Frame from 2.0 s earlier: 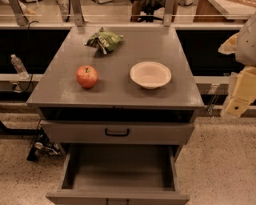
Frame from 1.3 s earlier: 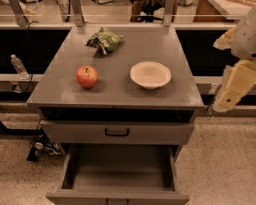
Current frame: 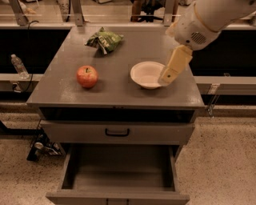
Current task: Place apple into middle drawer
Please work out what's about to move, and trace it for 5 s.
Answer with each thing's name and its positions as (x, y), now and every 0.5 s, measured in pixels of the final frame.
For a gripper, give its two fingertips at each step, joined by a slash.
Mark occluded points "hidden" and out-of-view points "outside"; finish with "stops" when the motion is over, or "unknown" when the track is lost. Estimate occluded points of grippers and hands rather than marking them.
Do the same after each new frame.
red apple: (87, 76) (87, 76) (87, 76) (87, 76) (87, 76) (87, 76) (87, 76) (87, 76) (87, 75) (93, 69) (98, 64)
robot gripper with yellow fingers: (162, 83)/(166, 33) (145, 80)/(153, 32) (128, 82)/(138, 38) (120, 84)/(130, 41) (105, 86)/(114, 44) (95, 89)/(104, 48) (85, 92)/(93, 52) (82, 93)/(90, 57) (80, 90)/(86, 65) (86, 82)/(92, 58) (91, 77)/(98, 52)

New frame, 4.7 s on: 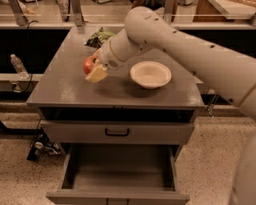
red apple: (94, 66) (100, 63) (102, 64) (104, 69) (105, 73) (110, 90) (118, 113) (126, 130) (129, 136) (132, 145) (134, 154)
robot gripper with yellow fingers: (88, 79)/(94, 55) (93, 76)/(100, 51) (95, 78)/(103, 52) (97, 84)/(104, 56) (98, 90)/(106, 59) (103, 106)/(111, 75) (110, 129)/(119, 99) (117, 146)/(126, 118) (120, 151)/(129, 124) (123, 158)/(133, 134) (125, 167)/(136, 143)

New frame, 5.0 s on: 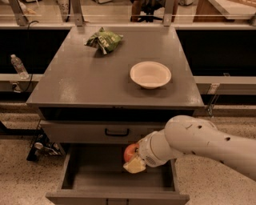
red apple: (134, 154) (136, 162) (135, 165) (134, 166) (132, 167) (130, 167) (128, 167) (126, 166) (124, 165) (121, 165) (118, 169)
robot gripper with yellow fingers: (125, 167)/(136, 143) (127, 173)/(138, 152) (126, 175)/(137, 155) (125, 176)/(136, 156) (124, 176)/(134, 158) (123, 176)/(133, 158) (121, 175)/(132, 158) (119, 174)/(130, 158) (117, 173)/(128, 157) (114, 172)/(125, 156) (113, 175)/(124, 155)

